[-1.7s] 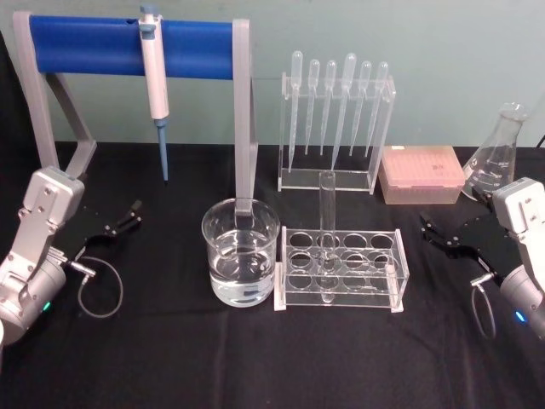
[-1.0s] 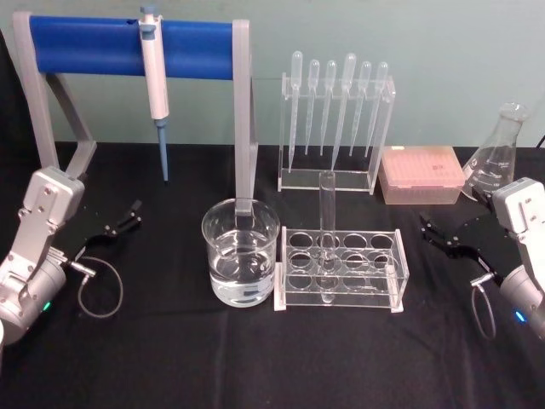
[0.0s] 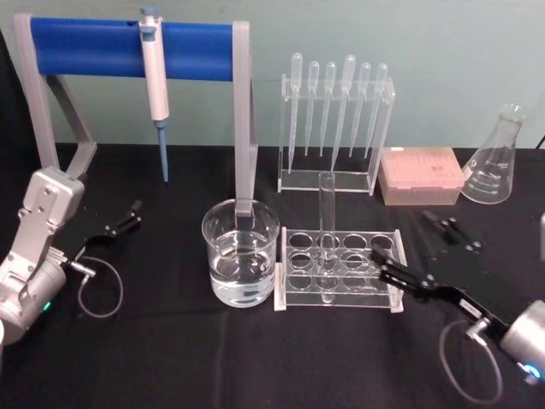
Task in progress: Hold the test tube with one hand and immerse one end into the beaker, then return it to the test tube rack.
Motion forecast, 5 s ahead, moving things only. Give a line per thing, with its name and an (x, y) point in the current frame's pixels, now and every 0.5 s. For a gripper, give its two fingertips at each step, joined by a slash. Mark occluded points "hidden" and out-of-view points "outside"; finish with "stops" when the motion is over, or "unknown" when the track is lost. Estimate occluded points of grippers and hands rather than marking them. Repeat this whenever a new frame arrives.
glass test tube: (328, 237) (328, 237) (328, 237) (327, 237) (332, 216) (339, 191) (341, 186) stops
robot's right gripper: (371, 254)/(417, 221) (318, 227)/(358, 198) (300, 221)/(331, 199) (308, 217)/(322, 207) (317, 198)/(326, 190) (324, 167)/(334, 158) stops

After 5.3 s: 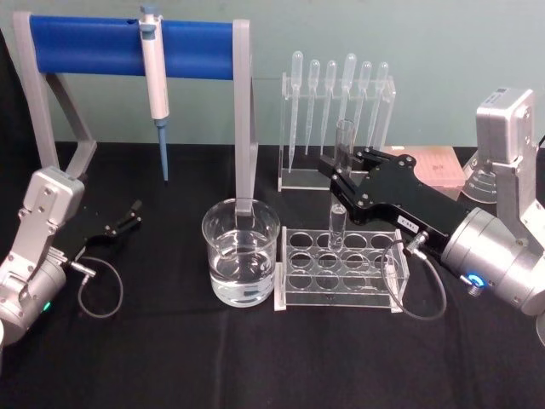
glass test tube: (341, 186) (341, 186) (341, 186) (341, 186) (341, 186) (322, 169) (251, 152) (236, 193) (237, 206) (238, 218) (238, 221)
robot's right gripper: (324, 166)/(334, 157) (324, 166)/(334, 157) (324, 166)/(334, 157) (324, 166)/(334, 157) (324, 166)/(334, 157) (300, 146)/(310, 136) (231, 134)/(242, 124) (218, 175)/(228, 166) (220, 202)/(230, 193) stops

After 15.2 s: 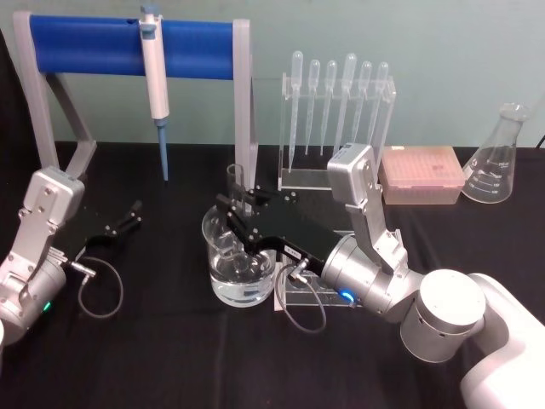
glass test tube: (238, 221) (238, 221) (238, 221) (238, 221) (241, 209) (246, 179) (252, 150) (313, 160) (336, 194) (338, 208) (337, 220)
robot's right gripper: (221, 204)/(231, 195) (221, 203)/(231, 195) (221, 203)/(231, 195) (221, 204)/(231, 195) (221, 203)/(231, 195) (221, 175)/(231, 165) (235, 130)/(246, 120) (296, 140)/(308, 131) (319, 175)/(331, 166) (324, 189)/(336, 181) (322, 202)/(333, 194)

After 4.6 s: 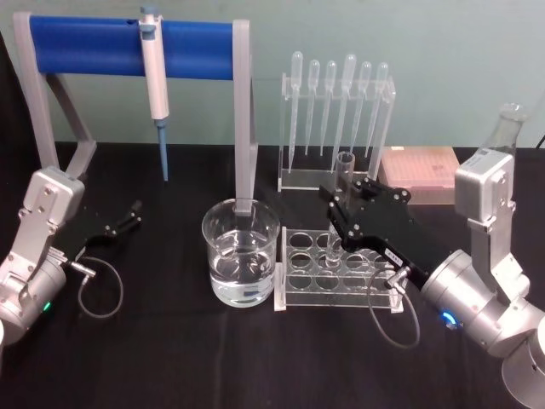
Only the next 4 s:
glass test tube: (339, 210) (336, 222) (335, 232) (331, 242) (325, 238) stops
robot's right gripper: (324, 191)/(335, 183) (322, 203)/(333, 196) (321, 212)/(331, 205) (316, 222)/(327, 215) (308, 229)/(332, 212) (328, 256)/(374, 226) (428, 240)/(482, 218) (423, 233)/(474, 211) (418, 231)/(469, 208)

